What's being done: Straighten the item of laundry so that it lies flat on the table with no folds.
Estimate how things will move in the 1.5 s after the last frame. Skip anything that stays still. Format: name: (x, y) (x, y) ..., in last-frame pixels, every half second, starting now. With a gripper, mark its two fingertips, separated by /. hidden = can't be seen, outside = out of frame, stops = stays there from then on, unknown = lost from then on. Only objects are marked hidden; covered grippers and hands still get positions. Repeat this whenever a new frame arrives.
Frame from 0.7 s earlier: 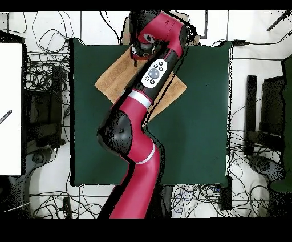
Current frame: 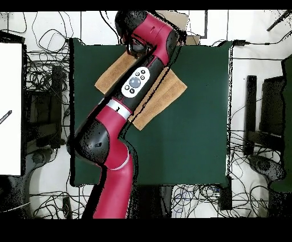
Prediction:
gripper: (139, 57)/(147, 57) (147, 61)/(156, 61) (151, 57)/(161, 57) (158, 53)/(168, 53)

